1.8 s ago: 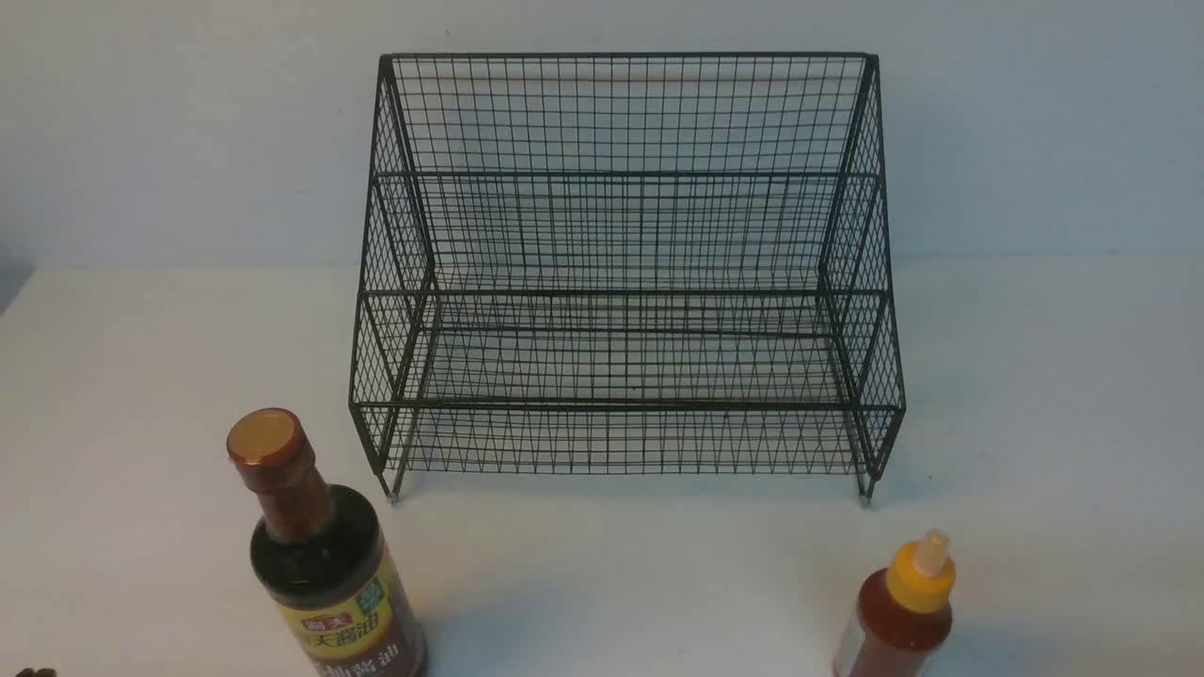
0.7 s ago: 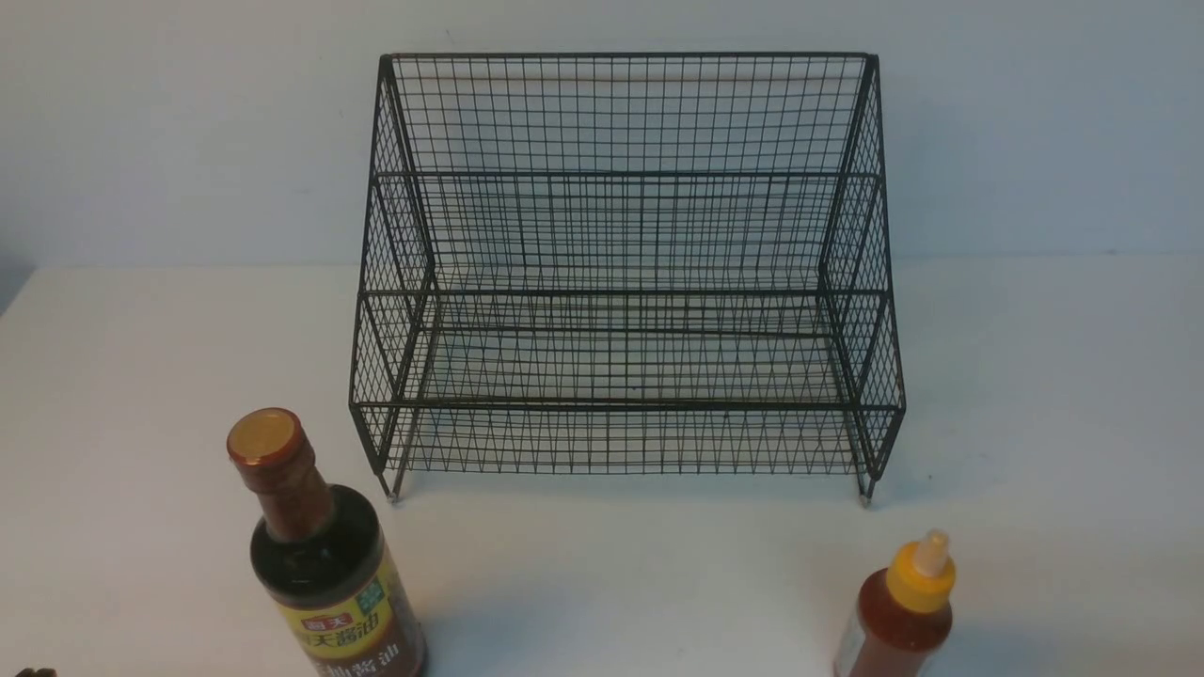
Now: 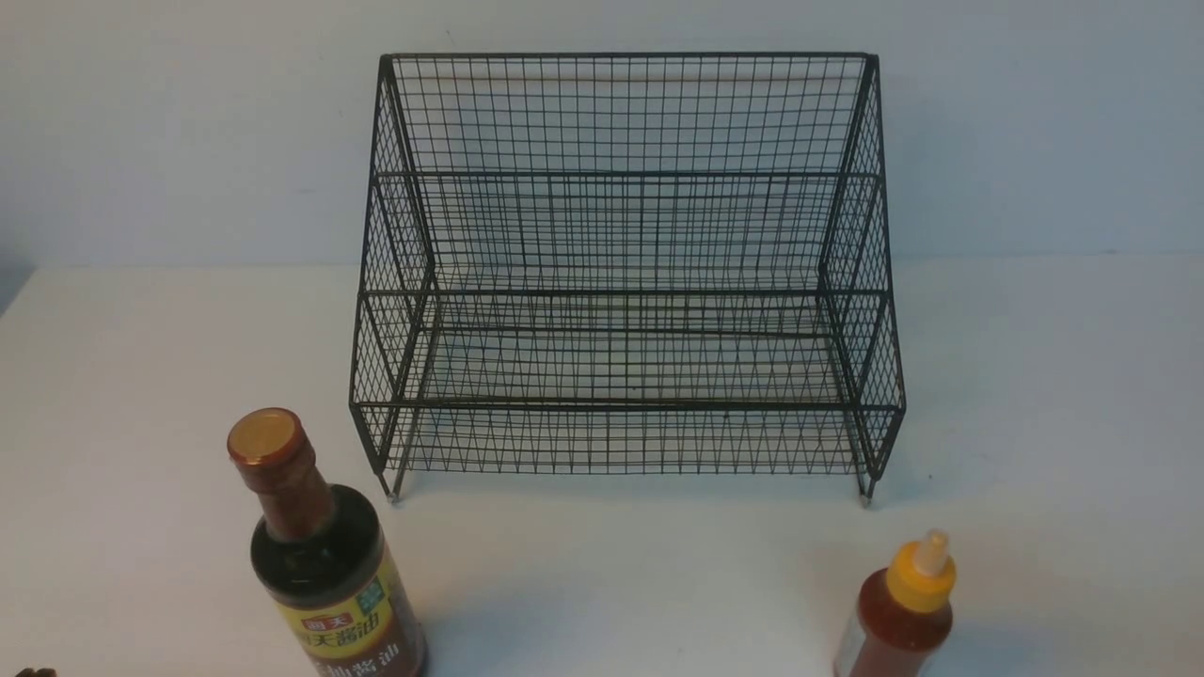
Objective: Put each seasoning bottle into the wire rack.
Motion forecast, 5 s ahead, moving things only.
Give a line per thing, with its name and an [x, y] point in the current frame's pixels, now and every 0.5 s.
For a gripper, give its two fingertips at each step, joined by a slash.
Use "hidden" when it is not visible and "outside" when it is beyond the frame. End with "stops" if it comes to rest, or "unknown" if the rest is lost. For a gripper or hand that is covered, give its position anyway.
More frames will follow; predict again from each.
red sauce bottle with yellow cap: [896, 622] [896, 622] [896, 622] [896, 622] [897, 624] [912, 630] [889, 376] [816, 303] [789, 325] [796, 359] [801, 369]
robot's right gripper: outside outside [1079, 528]/[1128, 525] [886, 598]/[967, 541] [885, 590]/[951, 546] [905, 595]/[944, 568] [920, 330]/[966, 299] [795, 227]/[833, 197] [757, 273]/[792, 247] [774, 307]/[816, 293] [778, 310]/[821, 297]

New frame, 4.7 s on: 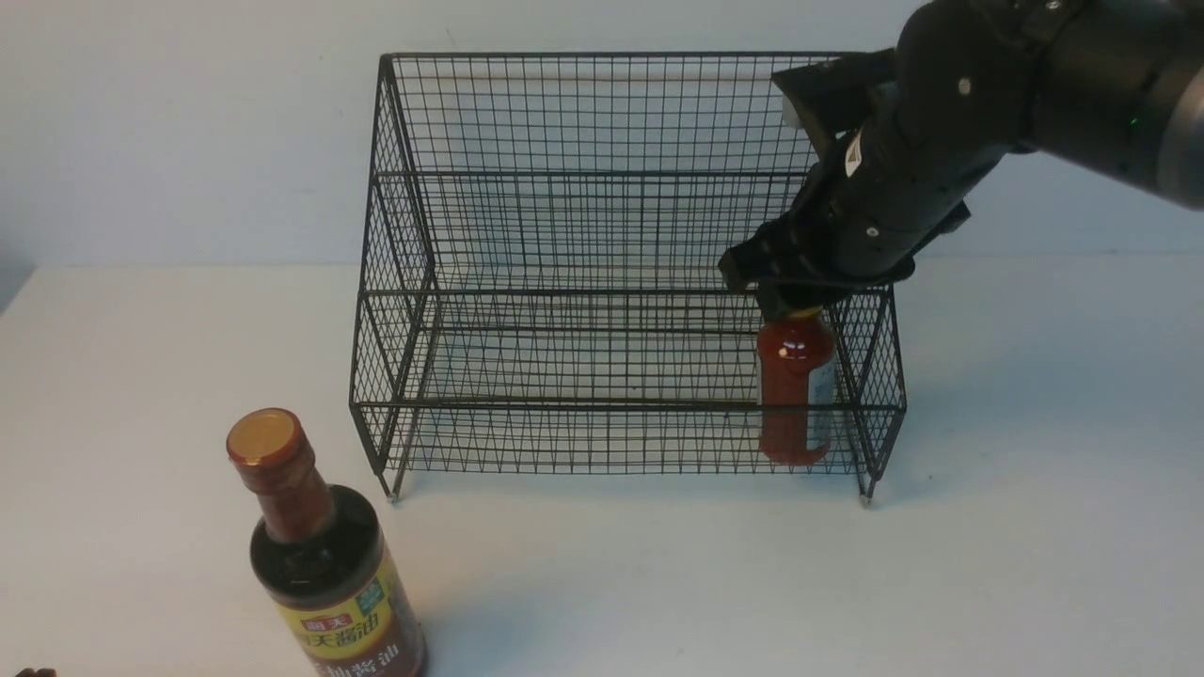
robot's right gripper: [775, 306]/[818, 293] [783, 315]/[826, 302] [793, 355]/[864, 330] [808, 288]/[890, 262] [1100, 286]/[1201, 253] outside outside outside outside outside outside

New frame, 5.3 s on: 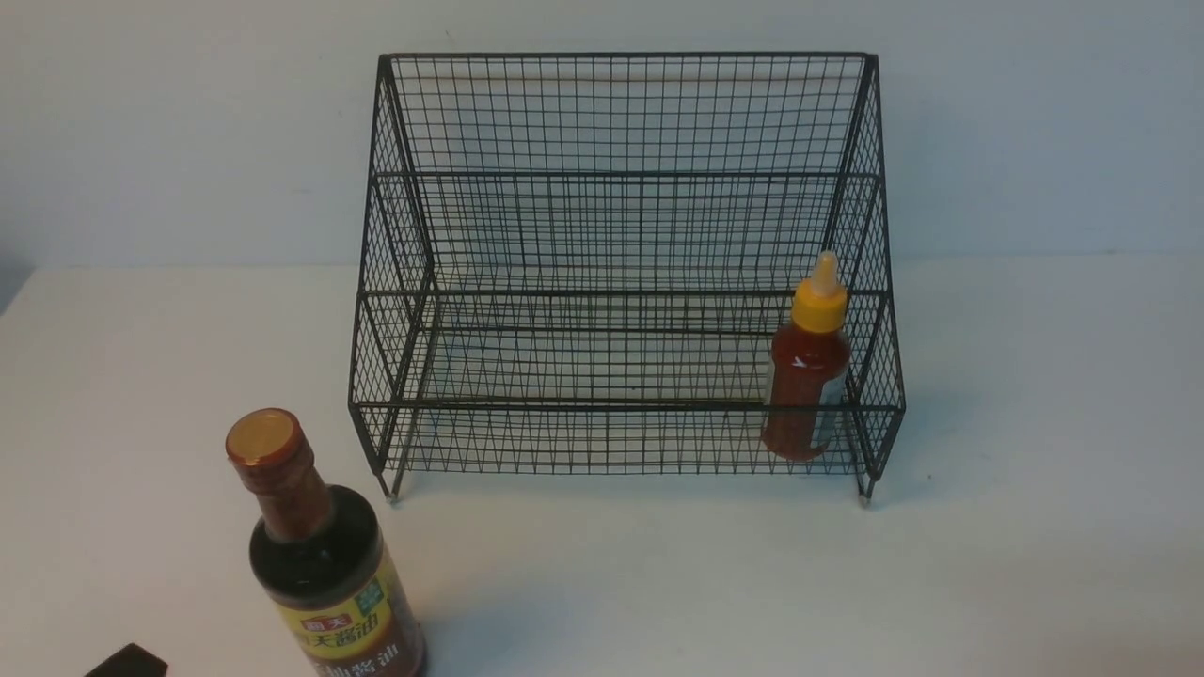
dark soy sauce bottle: [327, 570] [327, 570] [327, 570] [319, 566] [291, 386] [308, 113] [555, 126] [679, 169] [683, 211] [688, 253] [683, 292]
robot's left gripper: [127, 667]/[127, 667] [105, 520]/[116, 522] [181, 397]/[289, 452] [264, 405]/[323, 428] [250, 301]/[290, 323] outside outside outside outside [722, 14]/[760, 22] [721, 96]/[756, 108]

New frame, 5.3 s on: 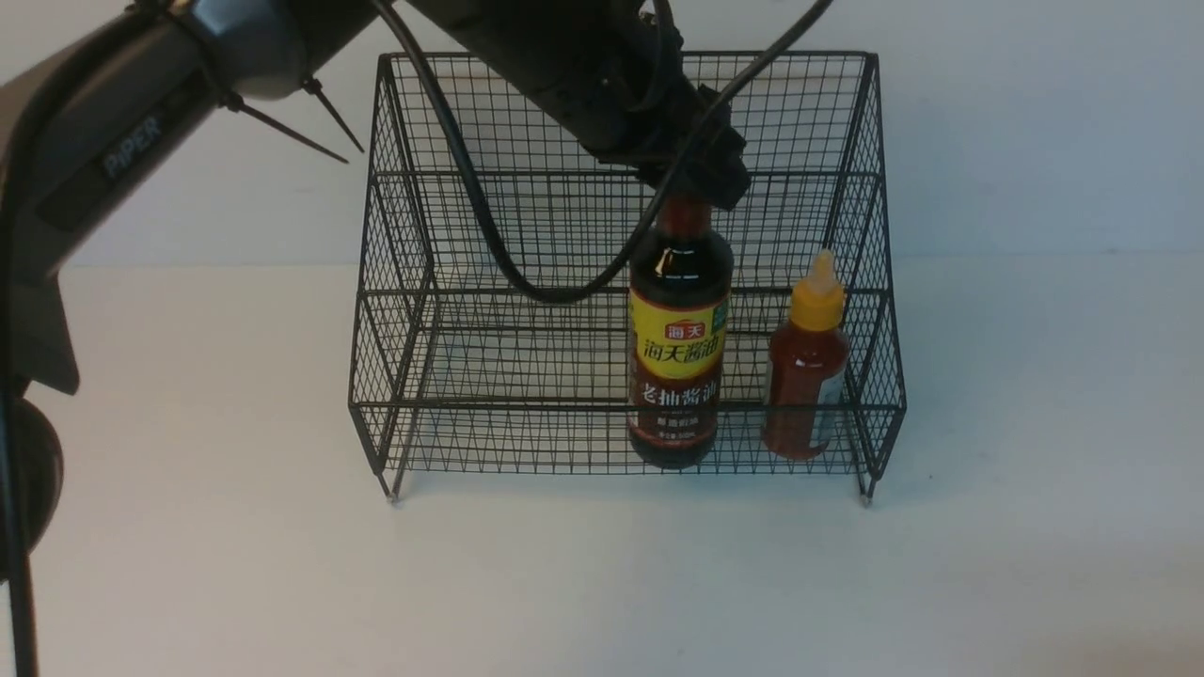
robot's left gripper: [707, 136]/[739, 151] [701, 143]/[733, 158] [690, 122]/[761, 148] outside outside [188, 498]/[188, 498] [224, 624]/[224, 624] [136, 625]/[136, 625] [5, 670]/[5, 670] outside outside

